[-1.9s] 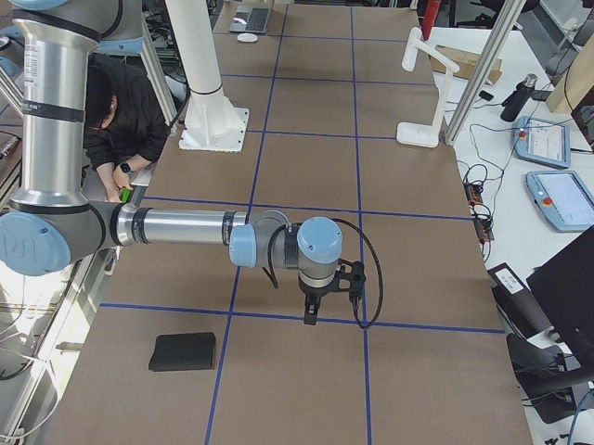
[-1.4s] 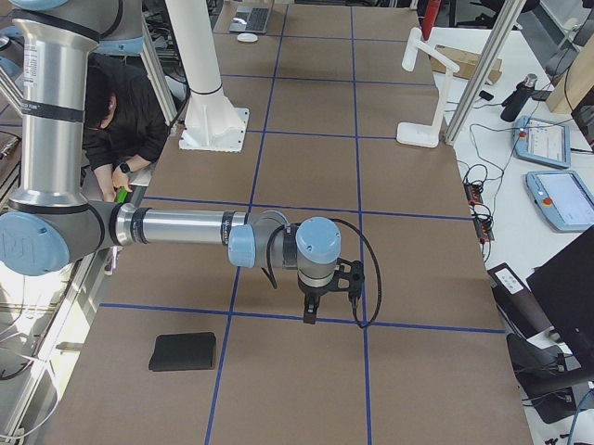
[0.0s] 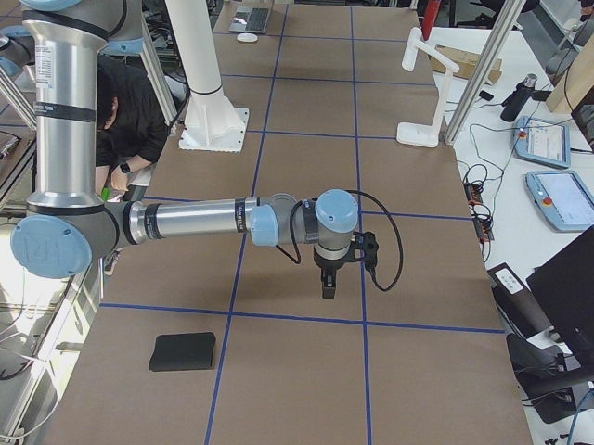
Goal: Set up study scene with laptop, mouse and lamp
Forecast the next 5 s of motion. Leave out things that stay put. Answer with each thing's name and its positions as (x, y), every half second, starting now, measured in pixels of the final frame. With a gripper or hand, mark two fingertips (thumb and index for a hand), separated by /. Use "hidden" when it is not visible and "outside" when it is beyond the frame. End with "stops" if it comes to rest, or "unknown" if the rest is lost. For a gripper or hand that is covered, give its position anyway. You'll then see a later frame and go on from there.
grey laptop: (252, 16) (252, 16) (252, 16) (252, 16) (253, 16) (258, 15) (274, 13) (293, 15) (318, 31) (333, 47) (328, 66)
hand on the left: (103, 191)/(100, 198) (105, 191)/(102, 198) (106, 191)/(104, 199) (108, 192)/(106, 200) (110, 192)/(108, 200) (110, 192)/(109, 200) stops
robot's left gripper: outside outside outside outside outside outside outside outside outside outside (353, 17)/(354, 18)
robot's right gripper: (327, 261)/(327, 292) (328, 259)/(329, 290) (331, 250)/(332, 281) (333, 248)/(335, 278) (333, 246)/(335, 277) (334, 244)/(335, 275) (336, 241)/(337, 272) (332, 239)/(332, 269) (328, 241)/(327, 272) (323, 244)/(321, 275) (322, 243)/(320, 274)

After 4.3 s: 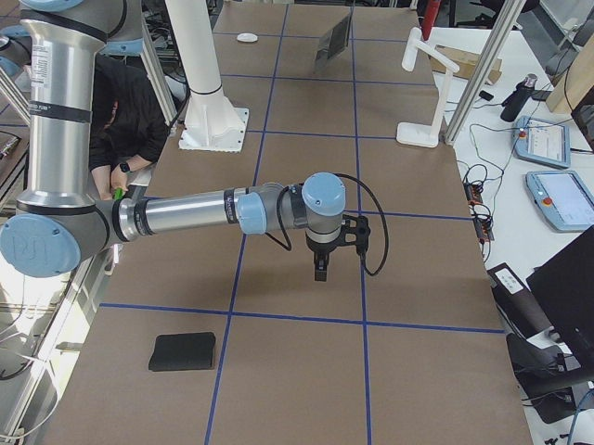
grey laptop: (334, 41) (330, 59) (326, 78) (328, 89) (335, 95) (342, 100) (345, 103) stops
robot's left gripper: outside (358, 7)/(359, 8) (348, 33)/(349, 34) (349, 46)/(351, 46) (361, 57)/(362, 58) (370, 67)/(371, 67) (374, 72)/(375, 72) (370, 73)/(380, 74) (363, 57)/(384, 59) (351, 34)/(370, 37) (337, 25)/(349, 32)
robot's right gripper: (323, 244)/(322, 275) (322, 243)/(321, 274) (321, 244)/(319, 274) (320, 244)/(319, 275) (319, 244)/(317, 275) (318, 244)/(316, 275) (318, 243)/(316, 274) (318, 243)/(315, 274) (320, 238)/(318, 269) (312, 242)/(311, 273) (281, 244)/(281, 275)

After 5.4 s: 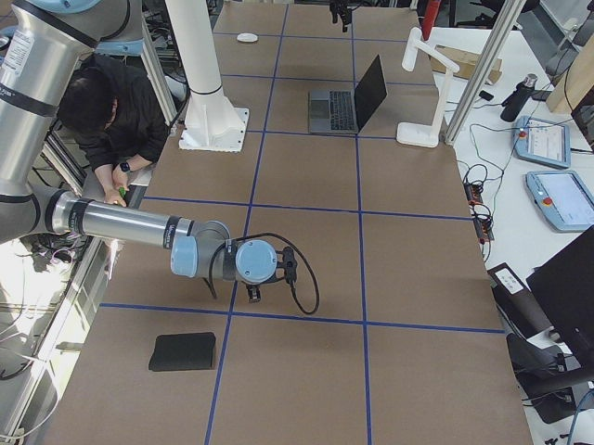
hand on the left: (122, 198)/(124, 206) (122, 200)/(121, 209) (122, 202)/(118, 212) stops
robot's right gripper: (250, 259)/(253, 290) (225, 284)/(236, 313) (213, 297)/(226, 324) (208, 313)/(222, 340) (203, 328)/(219, 355) (218, 327)/(234, 354) (207, 331)/(222, 359) stops

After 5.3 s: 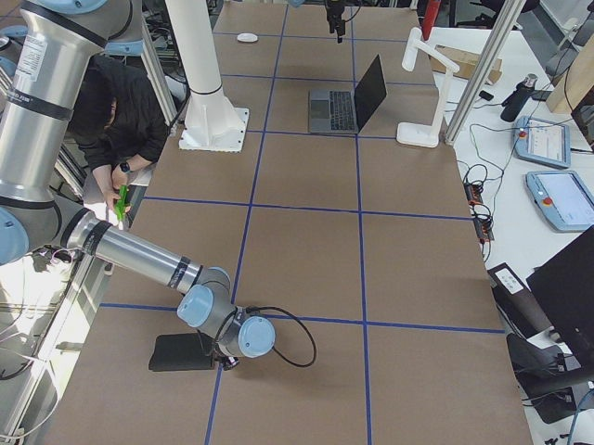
black mouse pad: (183, 351) (183, 351) (182, 350) (181, 347) (180, 345) (205, 311) (245, 262) (286, 212) (308, 184) (318, 170) (324, 164)
hand on the right: (116, 188)/(123, 194) (116, 188)/(123, 194) (116, 188)/(123, 195) (116, 188)/(123, 195) (115, 188)/(123, 195) (115, 188)/(122, 195) outside outside outside (112, 178)/(116, 185) (103, 149)/(99, 152)
robot's left gripper: (333, 34)/(340, 43) (333, 34)/(340, 43) (333, 34)/(340, 43) (333, 34)/(340, 43) (333, 34)/(340, 42) (334, 34)/(341, 42) (334, 32)/(341, 41) (333, 25)/(338, 35) (323, 14)/(325, 25) (312, 14)/(312, 24) (310, 16)/(311, 25)
robot's right gripper: (204, 328)/(218, 356) (201, 328)/(214, 356) (198, 330)/(210, 358) (198, 335)/(206, 353) (200, 337)/(200, 337) (221, 299)/(221, 299) (257, 243)/(257, 243) (297, 195)/(297, 195) (314, 159)/(314, 159) (325, 156)/(325, 157) (335, 144)/(335, 144)

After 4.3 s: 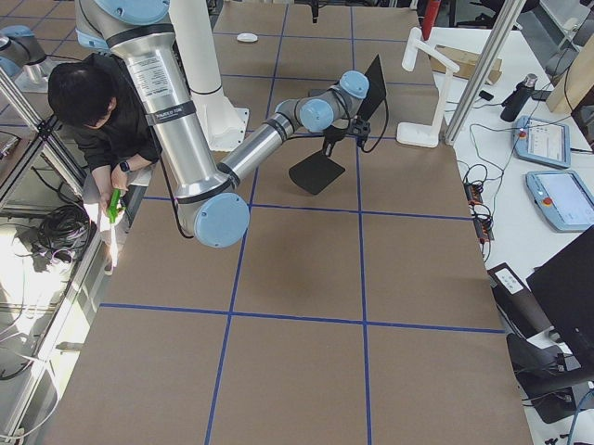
black mouse pad: (316, 172) (322, 166) (327, 160) (331, 155) stops
hand on the left: (112, 197)/(107, 212) (116, 197)/(111, 210) (120, 197)/(114, 208) (123, 197)/(118, 206) (126, 196)/(121, 206) (130, 196)/(124, 205) (133, 198)/(127, 208) (137, 200)/(130, 211) stops
hand on the right: (115, 188)/(122, 197) (106, 159)/(105, 163) (97, 129)/(88, 130) (95, 105)/(82, 103) (110, 95)/(102, 89) (123, 86)/(119, 78) (122, 91)/(117, 82) (121, 96)/(116, 86) stops
robot's left gripper: (314, 13)/(315, 23) (310, 15)/(311, 25) (309, 16)/(311, 26) (310, 17)/(311, 27) (311, 19)/(313, 28) (312, 19)/(313, 29) (312, 19)/(314, 29) (312, 19)/(313, 29) (310, 18)/(312, 27) (296, 13)/(299, 20) (281, 14)/(283, 22)
robot's right gripper: (323, 157)/(323, 157) (331, 147)/(331, 147) (341, 143)/(341, 143) (347, 141)/(347, 141) (347, 139)/(347, 139) (347, 136)/(347, 139) (355, 122)/(355, 139) (372, 104)/(373, 123) (374, 107)/(373, 127) (357, 116)/(352, 136) (334, 131)/(332, 152)

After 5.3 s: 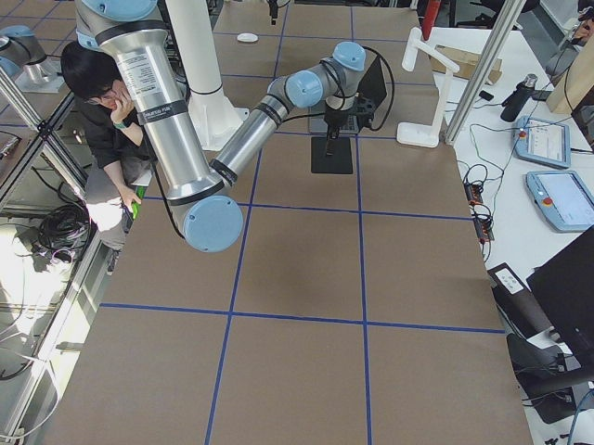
robot's left gripper: (272, 17)/(274, 25) (264, 14)/(265, 22) (259, 17)/(257, 25) (255, 22)/(253, 30) (253, 31)/(250, 40) (252, 31)/(249, 40) (251, 31)/(248, 40) (250, 33)/(246, 42) (248, 35)/(245, 44) stops

